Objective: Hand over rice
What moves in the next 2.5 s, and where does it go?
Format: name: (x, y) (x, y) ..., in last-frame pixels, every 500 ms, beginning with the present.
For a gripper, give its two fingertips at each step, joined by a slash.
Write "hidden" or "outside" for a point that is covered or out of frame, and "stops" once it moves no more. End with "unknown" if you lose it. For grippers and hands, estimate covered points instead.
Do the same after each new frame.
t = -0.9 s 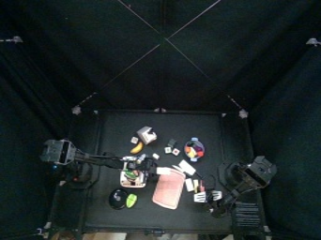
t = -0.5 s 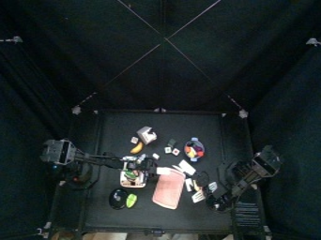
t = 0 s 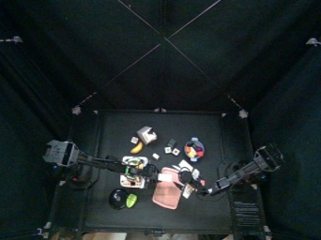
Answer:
right gripper: (174, 182)/(181, 172) (170, 187)/(173, 176) (168, 186)/(169, 176) stops

